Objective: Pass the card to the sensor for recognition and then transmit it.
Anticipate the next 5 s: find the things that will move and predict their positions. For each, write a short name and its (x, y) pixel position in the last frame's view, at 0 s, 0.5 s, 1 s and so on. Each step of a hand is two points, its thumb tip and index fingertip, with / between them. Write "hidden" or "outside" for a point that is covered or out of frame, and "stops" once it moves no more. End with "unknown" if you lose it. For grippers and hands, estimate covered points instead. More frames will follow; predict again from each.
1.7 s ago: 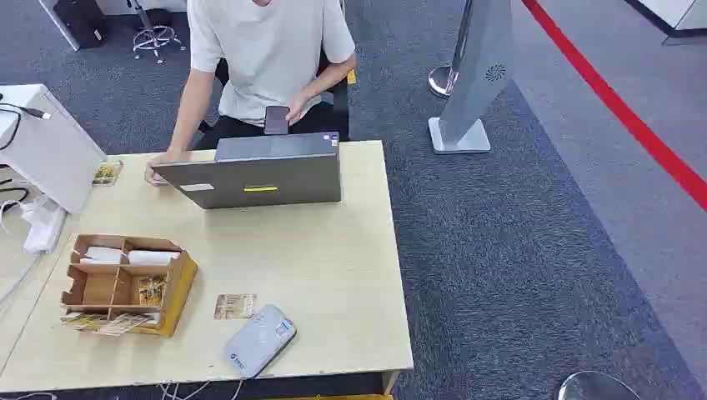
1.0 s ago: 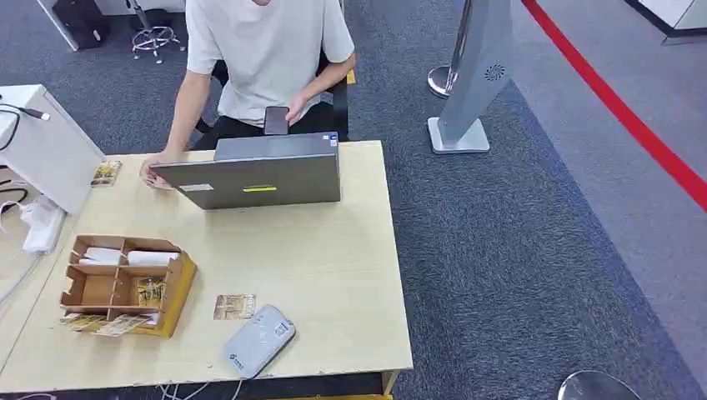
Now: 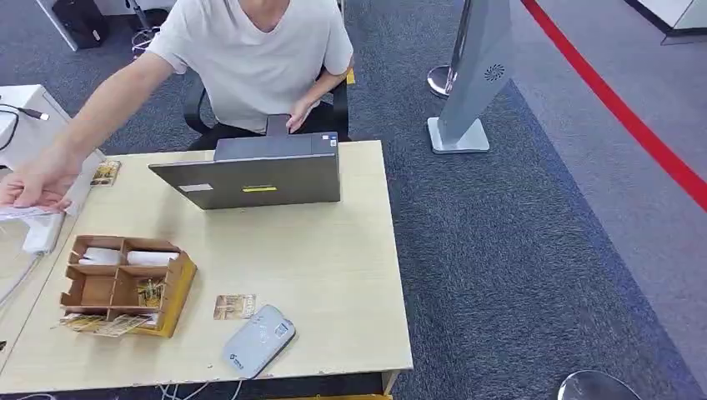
white ID card: (25, 211) (20, 204) (14, 197) (9, 190) (97, 228) (186, 265) (207, 296) (215, 332) (198, 329) (153, 297) (107, 265)
human hand on the left: (20, 204)/(2, 206) (14, 190)/(4, 197) (8, 175)/(7, 188) (2, 160)/(9, 179) (83, 167)/(80, 180) (164, 175)/(150, 180) stops
left robot hand: outside outside outside outside outside (166, 281)/(171, 271) (188, 307)/(194, 297) (198, 335)/(201, 326) (184, 332)/(187, 322) (139, 304)/(143, 293) (94, 276)/(98, 264)

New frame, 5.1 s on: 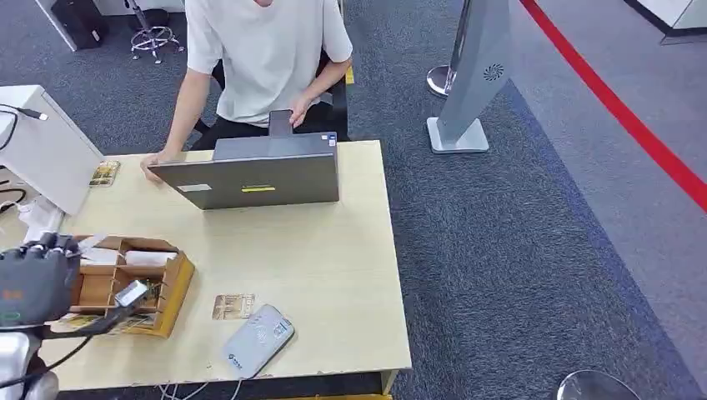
white ID card: (86, 245) hidden hidden hidden (116, 176) (142, 193) (145, 195) (151, 194) (157, 192) stops
human hand on the left: (161, 175)/(151, 179) (130, 181)/(119, 189) (35, 164)/(0, 151) (84, 160)/(65, 162) (133, 168)/(122, 178) (150, 178)/(133, 186) (148, 178)/(126, 185) (150, 180)/(129, 186) (152, 180)/(135, 187) stops
left robot hand: (69, 256)/(72, 244) (12, 219)/(7, 201) outside outside (92, 180)/(87, 101) (172, 264)/(178, 195) (218, 334)/(231, 270) (192, 350)/(196, 283) (160, 357)/(154, 290) (141, 362)/(129, 295) (117, 361)/(100, 294)

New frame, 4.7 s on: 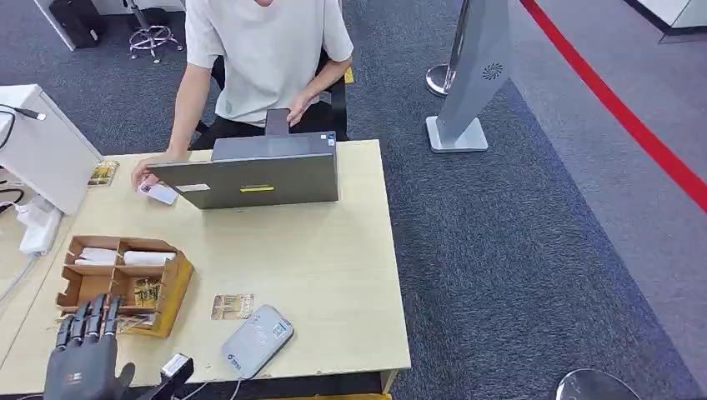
white ID card: (159, 191) (161, 191) (164, 191) (168, 190) (171, 189) stops
human hand on the left: (152, 180)/(136, 189) (154, 181)/(140, 188) (156, 181)/(144, 188) (164, 187)/(153, 193) (172, 193)/(163, 198) stops
left robot hand: (130, 365)/(116, 297) (108, 359)/(90, 292) (85, 352)/(63, 287) (97, 348)/(79, 283) (109, 343)/(94, 278) (111, 343)/(96, 279) (111, 345)/(95, 280) (111, 346)/(94, 281) (111, 345)/(94, 280) (111, 343)/(95, 279) (114, 338)/(101, 284)

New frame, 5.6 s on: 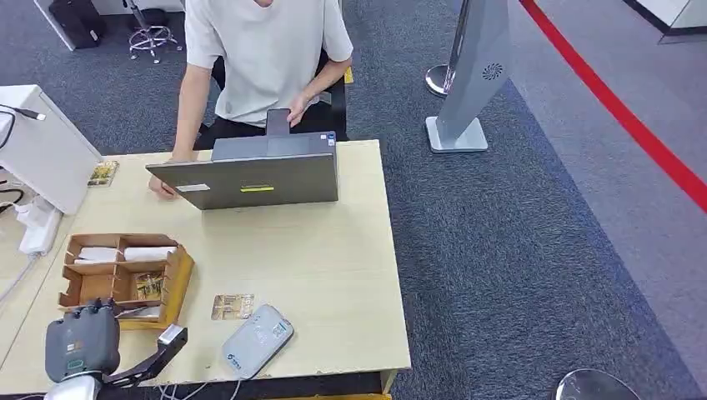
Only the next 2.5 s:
gold printed card: hidden hidden hidden hidden (38, 102) (51, 116)
human hand on the left: (176, 193)/(167, 198) (176, 193)/(167, 198) (176, 187)/(165, 191) (176, 180)/(163, 185) (113, 143)/(52, 105) (80, 130)/(36, 113)
left robot hand: (110, 322)/(110, 302) (113, 316)/(114, 298) (79, 252)/(78, 233) (45, 187)/(42, 167) (22, 115)/(17, 98) (28, 119)/(9, 56)

